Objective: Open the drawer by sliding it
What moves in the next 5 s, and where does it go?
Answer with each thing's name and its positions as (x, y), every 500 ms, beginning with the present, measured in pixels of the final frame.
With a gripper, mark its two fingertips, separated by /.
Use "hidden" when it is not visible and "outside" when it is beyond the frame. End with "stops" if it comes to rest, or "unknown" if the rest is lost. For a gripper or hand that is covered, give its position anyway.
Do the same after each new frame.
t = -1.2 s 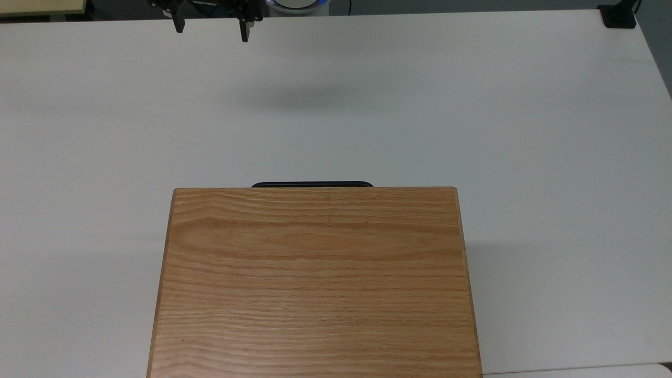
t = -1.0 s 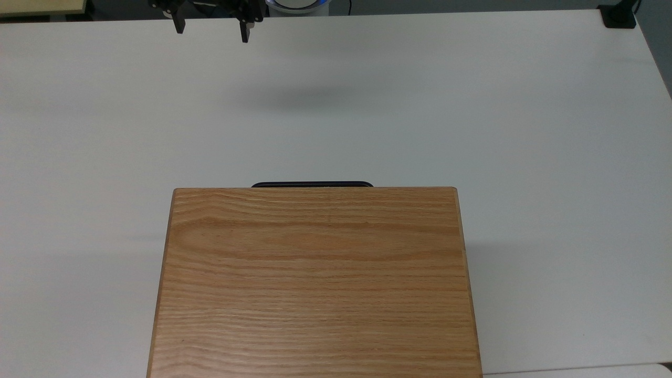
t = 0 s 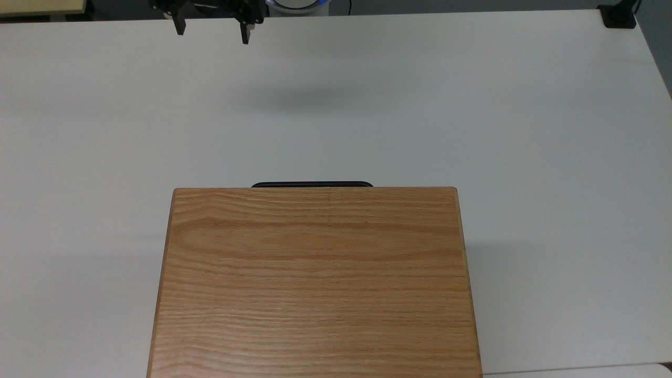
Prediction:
gripper: (187, 32)/(245, 41) (187, 32)/(245, 41) (187, 32)/(245, 41) (190, 38)/(247, 46) (189, 49)/(247, 57) (255, 110)/(317, 109) (278, 143)/(329, 122) (281, 180)/(310, 159) (319, 187)/(332, 175) (318, 196)/(328, 186) (312, 202)/(317, 195)

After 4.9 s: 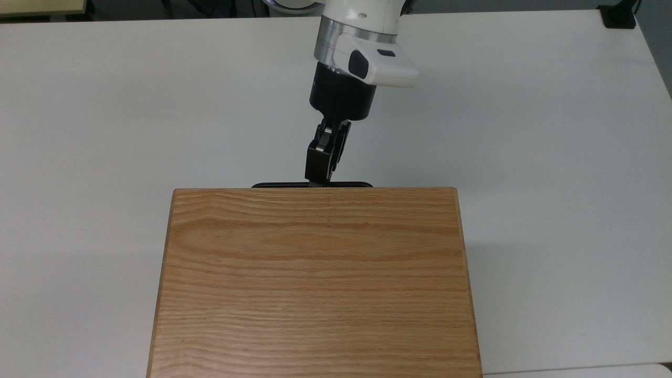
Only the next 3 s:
wooden drawer with black handle: (314, 281) (314, 277) (317, 215) (326, 138) (328, 116) stops
gripper: (313, 201)/(319, 193) (313, 197)/(316, 192) (317, 139)/(320, 134) (331, 59)/(335, 54) (332, 27)/(337, 17) (323, 18)/outside outside

